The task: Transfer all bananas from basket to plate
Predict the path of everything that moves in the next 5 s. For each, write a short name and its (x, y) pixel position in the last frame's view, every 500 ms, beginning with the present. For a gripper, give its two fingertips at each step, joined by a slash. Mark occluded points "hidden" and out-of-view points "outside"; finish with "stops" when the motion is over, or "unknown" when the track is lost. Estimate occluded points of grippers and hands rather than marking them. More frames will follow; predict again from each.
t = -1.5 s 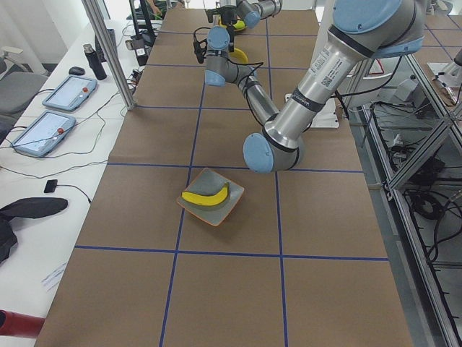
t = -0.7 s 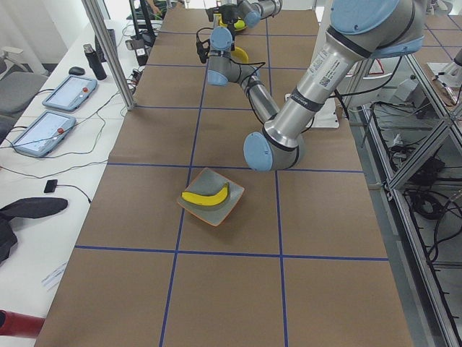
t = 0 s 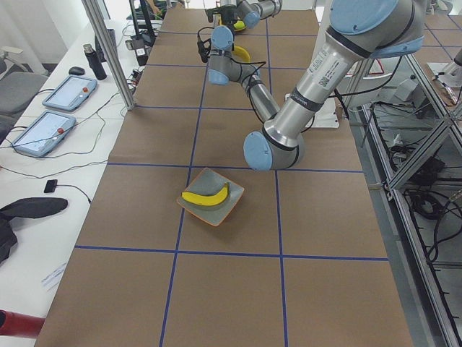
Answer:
yellow banana: (238, 53) (237, 58) (235, 63) (224, 97) (210, 136) (209, 170) (217, 197) (217, 205) (213, 206) (209, 208) (207, 208)
robot's left gripper: (224, 57)/(222, 49) (224, 58)/(222, 50) (222, 65)/(220, 57) (210, 94)/(207, 86) (199, 141)/(194, 133) (202, 178)/(198, 170) (210, 205)/(207, 197) (208, 214)/(205, 207) (203, 213)/(200, 206) (200, 213)/(197, 206) (198, 215)/(194, 202)
robot's right gripper: (233, 53)/(232, 55) (233, 48)/(232, 53) (230, 41)/(230, 46) (224, 33)/(225, 37) (220, 30)/(223, 32) stops

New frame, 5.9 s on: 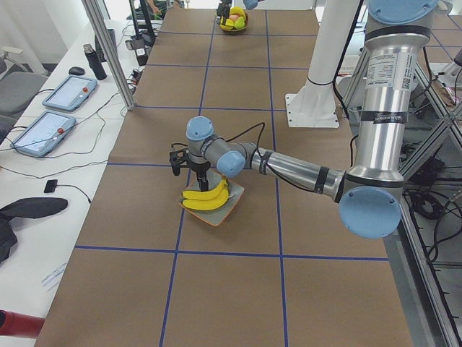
robot's left gripper: (202, 190)/(198, 172) (203, 170)/(199, 151) (203, 165)/(199, 145) stops
robot's right gripper: (219, 26)/(224, 27) (227, 21)/(231, 20) (231, 13)/(234, 10) (235, 10)/(236, 4) (238, 12)/(239, 5) (239, 13)/(241, 6) (239, 13)/(241, 7) (239, 14)/(240, 8) (239, 14)/(240, 9) stops

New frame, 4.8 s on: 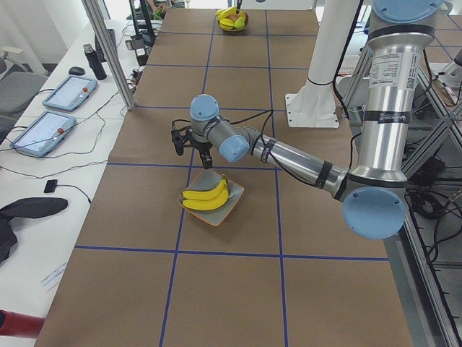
yellow banana: (229, 12) (225, 8) (221, 4) (219, 5) (218, 22) (218, 39) (221, 51) (224, 58) stops
robot's left gripper: (205, 167)/(199, 147) (205, 166)/(199, 146) (204, 164)/(198, 144) (200, 154)/(194, 134) (197, 125)/(191, 107) (206, 101)/(200, 84) (215, 85)/(210, 68) (212, 77)/(206, 60) (212, 71)/(202, 55) stops
robot's right gripper: (238, 14)/(239, 12) (237, 11)/(238, 9) (236, 6)/(236, 4) outside (216, 14)/(216, 12) (213, 39)/(214, 38) (223, 54)/(224, 54) (228, 61)/(229, 61) stops

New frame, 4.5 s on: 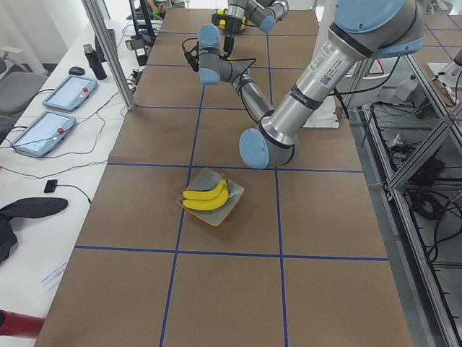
yellow banana: (223, 61) (224, 60) (225, 59) (225, 59) (225, 59) (222, 66) (216, 79) (212, 114) (209, 158) (206, 176) (204, 188)
robot's left gripper: (214, 70)/(204, 54) (213, 68)/(204, 53) (214, 68)/(205, 54) (214, 67)/(206, 55) (212, 64)/(208, 58) (212, 65)/(209, 59) (213, 80)/(209, 73) (204, 125)/(200, 118) (202, 166)/(199, 159) (202, 190)/(199, 183) (199, 195)/(196, 189)
robot's right gripper: (225, 63)/(226, 64) (226, 61)/(227, 62) (226, 61)/(227, 62) (227, 60)/(228, 61) (228, 60)/(229, 61) (230, 55)/(231, 57) (229, 49)/(230, 51) (223, 49)/(226, 49) (219, 50)/(223, 49) stops

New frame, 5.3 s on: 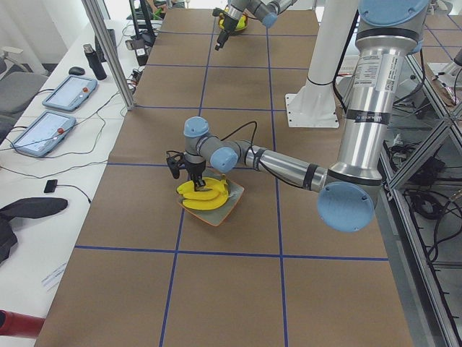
robot's left gripper: (197, 190)/(194, 184) (195, 189)/(192, 183) (192, 188)/(189, 182) (193, 188)/(188, 180) (196, 182)/(188, 166) (198, 156)/(192, 139) (200, 149)/(194, 132) (201, 148)/(195, 130) (201, 146)/(195, 129) stops
robot's right gripper: (217, 52)/(221, 49) (216, 52)/(220, 50) (216, 52)/(220, 50) (216, 52)/(220, 50) (216, 52)/(220, 49) (217, 50)/(220, 45) (215, 33)/(216, 27) (219, 17)/(219, 10) (225, 8)/(226, 4) (229, 7)/(230, 3) (232, 9)/(232, 6)

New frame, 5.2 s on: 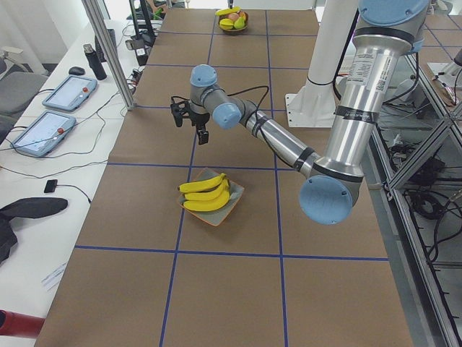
yellow banana: (228, 11) (228, 11) (228, 11) (228, 11) (227, 10) (225, 8) (224, 6) (216, 10) (207, 17) (199, 23) (209, 40)
robot's left gripper: (201, 144)/(195, 127) (201, 143)/(195, 126) (201, 144)/(195, 126) (201, 144)/(195, 127) (202, 145)/(196, 127) (202, 144)/(196, 127) (202, 143)/(196, 125) (202, 139)/(196, 122) (200, 128)/(195, 110) (198, 115)/(195, 96) (199, 101)/(196, 82)
robot's right gripper: (232, 10)/(232, 7) (232, 11)/(232, 8) (232, 11)/(233, 9) (232, 12)/(233, 9) (233, 13)/(233, 10) (233, 14)/(233, 13) (229, 12)/(229, 11) (221, 5)/(221, 4) (212, 11)/(211, 10) (209, 28)/(207, 28) (218, 45)/(215, 46)

